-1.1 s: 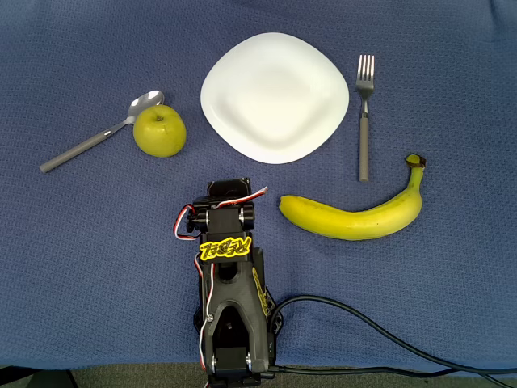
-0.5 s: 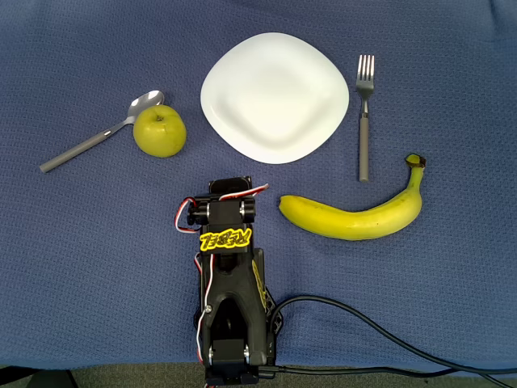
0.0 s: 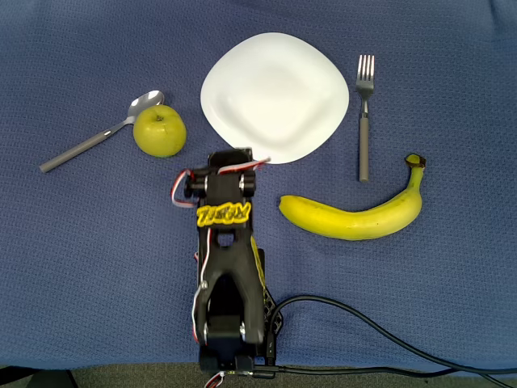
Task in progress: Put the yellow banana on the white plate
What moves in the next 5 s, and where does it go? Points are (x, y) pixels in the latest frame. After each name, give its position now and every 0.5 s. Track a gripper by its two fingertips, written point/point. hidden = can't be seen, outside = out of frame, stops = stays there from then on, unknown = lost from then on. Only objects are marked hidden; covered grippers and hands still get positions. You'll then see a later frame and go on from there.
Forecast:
yellow banana: (361, 218) (361, 218) (361, 218) (361, 218) (361, 218) (361, 218) (361, 218) (361, 218) (361, 218) (359, 216) (351, 211)
black robot gripper: (228, 181)/(236, 181) (255, 157)/(265, 157) (287, 156)/(299, 165) (318, 171)/(332, 192) (349, 186)/(364, 219) (368, 197)/(385, 234) (372, 201)/(392, 238) (369, 204)/(385, 241) (370, 205)/(383, 240) (368, 202)/(382, 235) (360, 196)/(375, 229)

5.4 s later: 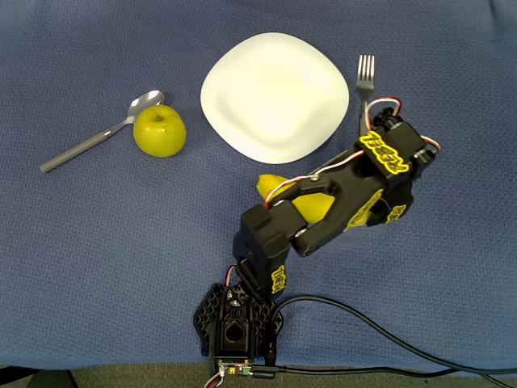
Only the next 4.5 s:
yellow banana: (344, 206) (320, 162) (296, 119) (286, 96) (284, 98) (285, 102) (285, 108) stops
black robot gripper: (354, 192)/(368, 224) (320, 150)/(335, 181) (287, 108)/(302, 138) (279, 86)/(292, 116) (276, 87)/(293, 114) (276, 93)/(294, 116) (269, 87)/(287, 111) (261, 99)/(280, 120) (243, 171)/(262, 182) (234, 201)/(244, 201)

